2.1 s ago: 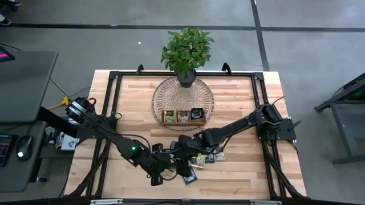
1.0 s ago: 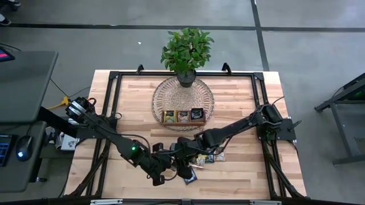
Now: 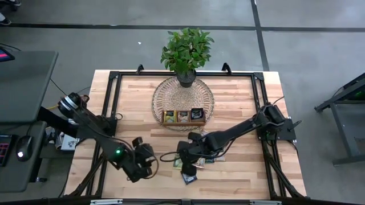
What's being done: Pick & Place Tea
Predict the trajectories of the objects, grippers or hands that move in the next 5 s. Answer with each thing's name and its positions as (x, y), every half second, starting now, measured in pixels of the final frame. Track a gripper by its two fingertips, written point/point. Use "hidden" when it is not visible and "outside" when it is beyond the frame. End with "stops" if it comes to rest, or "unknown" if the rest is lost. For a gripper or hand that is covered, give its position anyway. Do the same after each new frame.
robot's left gripper: (154, 152)/(156, 160) (154, 157)/(155, 164) (153, 158)/(153, 165) (159, 152)/(160, 159) (168, 146)/(170, 151) (171, 142)/(172, 147) (171, 142)/(172, 147) (171, 142)/(172, 147) (171, 142)/(172, 147) (172, 149)/(173, 154) (172, 169)/(172, 174)
robot's right gripper: (183, 156)/(183, 156) (191, 140)/(191, 140) (195, 134)/(195, 134) (201, 118)/(201, 118) (201, 112)/(201, 112) (199, 114)/(199, 114) (199, 113)/(199, 113) (199, 116)/(199, 112) (197, 114)/(198, 109) (196, 125)/(196, 121) (197, 149)/(197, 149)

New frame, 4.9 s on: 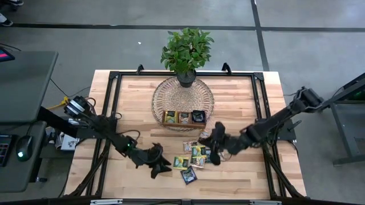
robot's left gripper: (172, 165)/(172, 170) (175, 175)/(176, 181) (175, 176)/(176, 182) (178, 171)/(179, 177) (177, 172)/(178, 178) (174, 173)/(177, 177) (178, 174)/(182, 178) (179, 176)/(183, 180) (178, 176)/(182, 180) (179, 177)/(180, 179) (179, 178)/(179, 178)
robot's right gripper: (199, 142)/(199, 142) (190, 169)/(190, 169) (193, 178)/(193, 178) (193, 178)/(193, 178) (192, 180)/(192, 180) (193, 183)/(193, 183) (195, 184)/(195, 184) (193, 182)/(193, 182) (191, 178)/(191, 178) stops

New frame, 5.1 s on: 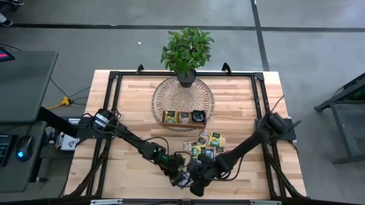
dark blue tea packet: (184, 179) (187, 170) hidden hidden hidden hidden hidden hidden (196, 137) (200, 127) (201, 118)
robot's left gripper: (179, 179)/(179, 179) (184, 169)/(184, 169) (185, 161)/(185, 161) (188, 160)/(188, 160) (188, 160)/(188, 160) (188, 160)/(188, 160) (186, 152)/(187, 160) (172, 139)/(174, 148) (172, 146)/(174, 155) (170, 149)/(173, 157) (175, 150)/(175, 156)
robot's right gripper: (190, 178)/(190, 178) (191, 166)/(191, 165) (190, 164)/(191, 157) (191, 161)/(193, 154) (191, 158)/(192, 156) (190, 157)/(190, 157) (189, 155)/(189, 155) (199, 145)/(199, 145) (203, 132)/(203, 132) (205, 124)/(205, 124) (204, 118)/(204, 118)

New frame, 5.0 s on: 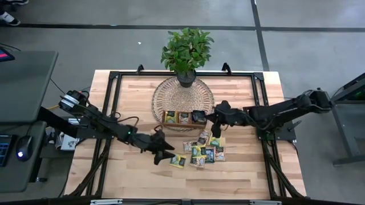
robot's left gripper: (175, 150)/(175, 156) (177, 144)/(178, 150) (178, 143)/(179, 149) (178, 143)/(179, 149) (178, 143)/(179, 149) (178, 144)/(179, 149) (177, 144)/(178, 150) (176, 147)/(176, 153) (171, 155)/(171, 161) (169, 155)/(171, 161) (168, 160)/(171, 164)
robot's right gripper: (204, 118)/(204, 118) (202, 112)/(202, 112) (201, 114)/(201, 114) (201, 113)/(201, 113) (202, 115)/(202, 114) (201, 116)/(202, 113) (201, 112)/(203, 109) (203, 131)/(204, 127) (206, 141)/(206, 138) (192, 162)/(192, 160) (184, 165)/(186, 164)

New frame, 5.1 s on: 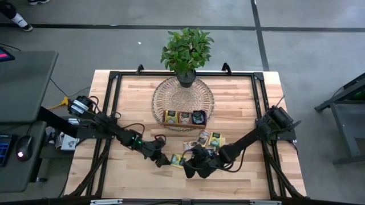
robot's left gripper: (168, 160)/(171, 164) (171, 158)/(174, 162) (171, 157)/(175, 162) (171, 157)/(175, 161) (176, 161)/(177, 162) (175, 160)/(175, 160) (175, 159)/(175, 159) (174, 158)/(174, 158) stops

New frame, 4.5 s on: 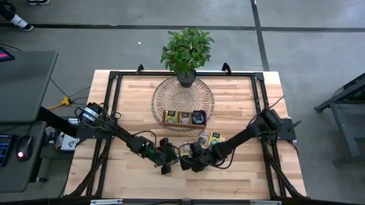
yellow-green tea packet: (181, 159) (181, 159) (180, 159) (179, 160) (180, 159) (184, 154) (188, 150) (188, 145) (186, 143) stops
robot's left gripper: (173, 156)/(173, 156) (173, 156)/(173, 156) (173, 158)/(173, 158) (169, 154)/(169, 154) (171, 156)/(171, 156) (178, 147)/(178, 148) (184, 135)/(185, 141) (187, 129)/(188, 136) (187, 129)/(189, 137) (188, 131)/(189, 137) (188, 135)/(188, 135)
robot's right gripper: (182, 162)/(187, 161) (184, 160)/(186, 159) (185, 160)/(185, 160) (185, 161)/(185, 161) (187, 156)/(187, 156) (196, 143)/(196, 143) (198, 141)/(198, 141) (195, 139)/(195, 139) (193, 136)/(193, 136) stops

